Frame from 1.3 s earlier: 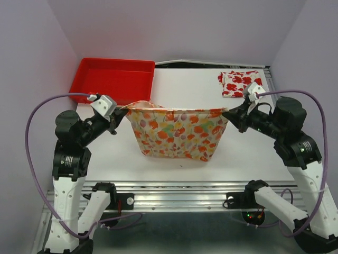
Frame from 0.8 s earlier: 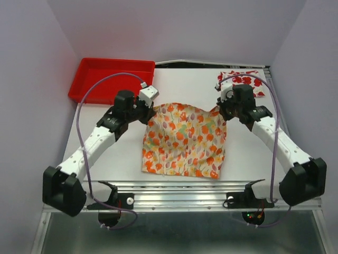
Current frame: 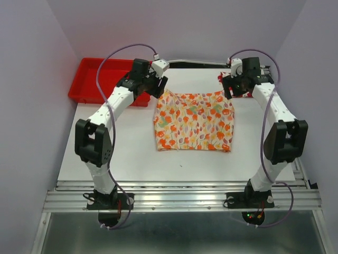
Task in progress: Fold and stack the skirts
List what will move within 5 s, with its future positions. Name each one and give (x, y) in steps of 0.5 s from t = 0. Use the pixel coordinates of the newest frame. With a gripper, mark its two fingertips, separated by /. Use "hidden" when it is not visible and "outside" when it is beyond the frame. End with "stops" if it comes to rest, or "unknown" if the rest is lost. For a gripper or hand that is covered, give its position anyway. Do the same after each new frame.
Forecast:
orange floral skirt: (194, 122) (194, 122) (194, 122) (194, 122) (193, 121) (191, 121) (192, 113) (200, 76) (199, 83) (196, 109) (202, 124)
robot's left gripper: (155, 86)/(164, 93) (148, 132)/(155, 138) (153, 134)/(160, 139) (150, 142)/(158, 144) (156, 143)/(161, 143) (156, 139)/(156, 139) (155, 98)/(155, 98) (165, 70)/(165, 70) (165, 67)/(165, 67) (160, 126)/(160, 126) (157, 144)/(159, 146)
robot's right gripper: (226, 96)/(238, 91) (227, 140)/(236, 138) (226, 145)/(232, 144) (226, 146)/(231, 146) (226, 146)/(228, 147) (227, 138)/(227, 138) (236, 96)/(236, 96) (240, 65)/(240, 65) (242, 69)/(242, 69) (234, 122)/(234, 122) (239, 144)/(239, 144)

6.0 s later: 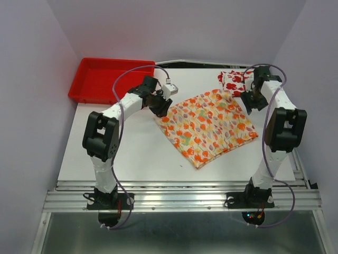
orange floral skirt: (208, 127) (203, 131) (199, 136) (189, 133) (184, 131) (185, 132) (189, 131) stops
robot's left gripper: (163, 111)/(167, 116) (165, 122)/(166, 124) (164, 147)/(164, 150) (179, 138)/(180, 143) (166, 132)/(168, 136) (170, 139)/(171, 143) (165, 146)/(166, 150) (153, 145)/(155, 154) (148, 147)/(150, 156) (155, 158)/(154, 167) (156, 164)/(156, 165)
robot's right gripper: (251, 114)/(260, 111) (247, 130)/(254, 128) (240, 129)/(244, 126) (213, 105)/(218, 101) (214, 108)/(219, 105) (218, 135)/(219, 135) (223, 133)/(223, 133) (220, 148)/(223, 141) (220, 166)/(220, 158) (223, 164)/(223, 164) (224, 163)/(224, 163)

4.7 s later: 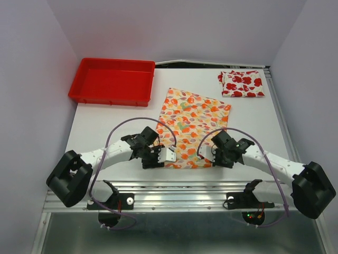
robot's left gripper: (156, 159)/(155, 167) (156, 163)/(156, 163) (155, 155)/(155, 155) (154, 143)/(154, 143) (152, 124)/(152, 124) (154, 114)/(154, 114) (158, 108)/(158, 108) (157, 107)/(158, 109) (149, 105)/(153, 110) (149, 151)/(150, 155) (156, 129)/(158, 132)
robot's right gripper: (223, 164)/(223, 164) (225, 162)/(225, 162) (229, 156)/(229, 156) (232, 149)/(232, 149) (230, 140)/(230, 140) (229, 123)/(229, 123) (227, 119)/(227, 119) (221, 120)/(224, 113) (216, 97)/(220, 91) (217, 113)/(218, 112) (222, 131)/(223, 130)

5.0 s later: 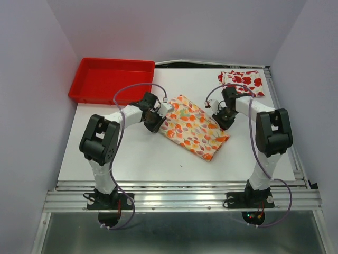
orange floral skirt: (193, 128) (184, 125) stops
robot's left gripper: (156, 129)/(158, 132) (165, 102)/(167, 104) (149, 92)/(153, 95) (181, 111)/(186, 114) (199, 113)/(205, 116) (199, 115)/(204, 118) (197, 115)/(199, 116) (200, 117)/(200, 117) (202, 119)/(202, 119) (204, 119)/(204, 119) (206, 120)/(206, 120)
robot's right gripper: (222, 131)/(222, 130) (202, 146)/(203, 145) (203, 140)/(205, 139) (205, 129)/(209, 130) (206, 126)/(209, 127) (205, 122)/(208, 124) (206, 120)/(208, 122) (205, 121)/(205, 121) stops

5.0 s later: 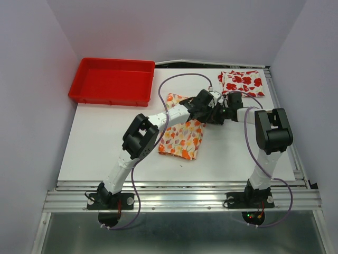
robot's left gripper: (206, 120)/(206, 120) (203, 116)/(206, 118) (193, 116)/(196, 118) (195, 139)/(199, 143) (194, 137)/(200, 142) (197, 141)/(197, 141) (200, 139)/(200, 139) stops
robot's right gripper: (205, 121)/(205, 121) (205, 119)/(208, 121) (210, 126)/(213, 128) (203, 134)/(206, 136) (201, 134)/(203, 136) (201, 134)/(202, 136) (201, 135)/(202, 136) (201, 135)/(202, 136) (212, 130)/(213, 130) (209, 104)/(209, 105) (199, 114)/(199, 115)

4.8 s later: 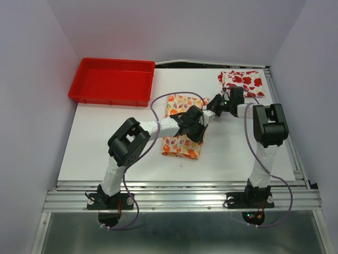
orange floral skirt: (185, 126) (186, 125) (189, 122) (190, 122) (191, 126) (190, 131) (189, 132) stops
robot's left gripper: (202, 141)/(202, 141) (186, 115)/(195, 121) (170, 127)/(173, 130) (179, 132)/(180, 133) (184, 141)/(185, 142) (180, 136)/(182, 137) (177, 128)/(178, 127) (174, 126)/(177, 125) (185, 128)/(190, 140) (184, 156)/(185, 167) (188, 162)/(188, 162)
robot's right gripper: (200, 110)/(201, 110) (200, 112)/(200, 112) (203, 109)/(203, 109) (204, 108)/(204, 108) (200, 108)/(200, 108) (197, 137)/(197, 137) (197, 139)/(197, 139) (198, 141)/(198, 141) (198, 131)/(199, 131) (199, 137)/(200, 137) (199, 139)/(199, 139)

